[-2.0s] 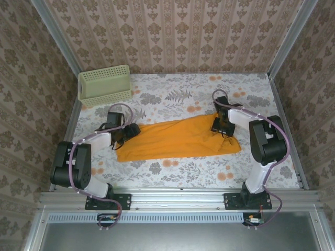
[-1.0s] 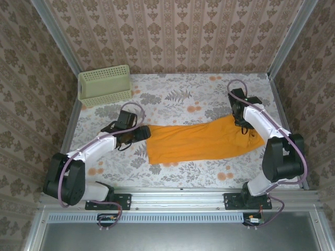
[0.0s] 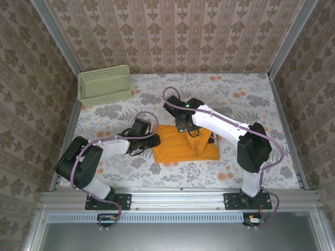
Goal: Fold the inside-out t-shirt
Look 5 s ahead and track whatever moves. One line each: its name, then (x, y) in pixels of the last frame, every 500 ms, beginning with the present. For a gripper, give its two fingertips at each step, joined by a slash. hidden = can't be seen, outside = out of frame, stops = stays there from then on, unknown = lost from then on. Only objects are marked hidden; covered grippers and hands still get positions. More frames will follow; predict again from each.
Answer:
robot's left gripper: (154, 142)/(159, 141) (157, 142)/(161, 141) (142, 142)/(151, 140) (175, 128)/(193, 130) (174, 138)/(176, 139) (143, 157)/(152, 155) (157, 134)/(168, 132) (151, 155)/(155, 154) (158, 133)/(161, 133) (155, 126)/(166, 126) (155, 135)/(164, 134)
robot's right gripper: (188, 126)/(190, 126) (178, 130)/(181, 130) (179, 121)/(190, 121) (216, 132)/(227, 136) (214, 131)/(227, 136) (199, 130)/(212, 131) (193, 124)/(205, 124) (196, 128)/(207, 128) (206, 151)/(216, 154) (203, 125)/(215, 129) (194, 116)/(201, 117)

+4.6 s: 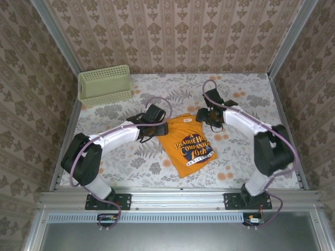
orange t-shirt: (186, 144) (186, 144) (186, 144) (186, 144) (186, 144) (186, 144) (186, 144) (183, 146) (181, 147) (181, 148) (181, 150)
robot's left gripper: (153, 129)/(164, 128) (157, 136)/(165, 135) (157, 135)/(165, 135) (178, 147)/(187, 150) (176, 154)/(185, 157) (168, 148)/(181, 152) (151, 135)/(163, 132) (162, 127)/(171, 125) (155, 123)/(167, 121) (160, 130)/(169, 128) (168, 129)/(171, 129)
robot's right gripper: (200, 119)/(212, 122) (194, 113)/(196, 113) (192, 109)/(197, 110) (195, 119)/(200, 120) (195, 111)/(195, 111) (193, 108)/(203, 108) (197, 124)/(210, 125) (192, 146)/(204, 148) (200, 127)/(214, 133) (191, 126)/(204, 131) (187, 128)/(190, 129)

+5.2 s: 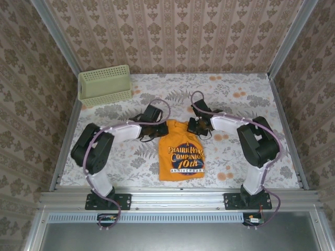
orange t-shirt: (181, 152) (181, 146) (180, 140) (179, 135) (176, 132) (176, 131) (175, 131) (175, 130) stops
robot's left gripper: (165, 131)/(166, 131) (161, 95)/(162, 95) (166, 135)/(167, 135) (161, 130)/(161, 129) (158, 129)/(160, 128) (144, 134)/(152, 131) (158, 131)/(168, 130) (158, 133)/(168, 133) (160, 134)/(170, 134) (150, 138)/(160, 136) (121, 128)/(136, 125)
robot's right gripper: (191, 130)/(192, 131) (190, 91)/(191, 91) (194, 130)/(195, 130) (188, 122)/(189, 122) (185, 120)/(189, 120) (194, 121)/(207, 122) (192, 131)/(202, 131) (196, 123)/(196, 123) (197, 126)/(207, 126) (193, 130)/(205, 130) (176, 128)/(194, 123)

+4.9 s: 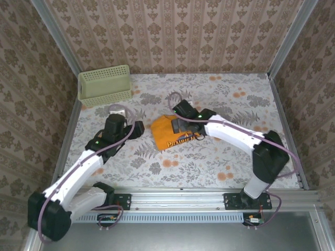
orange t-shirt: (176, 131) (182, 116) (189, 100) (194, 90) stops
robot's left gripper: (126, 127)/(140, 124) (111, 135)/(128, 130) (111, 140)/(128, 135) (110, 139)/(128, 134) (98, 131)/(117, 124) (89, 129)/(108, 124) (94, 121)/(113, 118) stops
robot's right gripper: (178, 125)/(197, 121) (177, 122)/(194, 119) (189, 101)/(205, 99) (192, 91)/(208, 90) (200, 89)/(219, 89) (228, 113)/(249, 116) (229, 121)/(248, 123) (226, 117)/(245, 119) stops

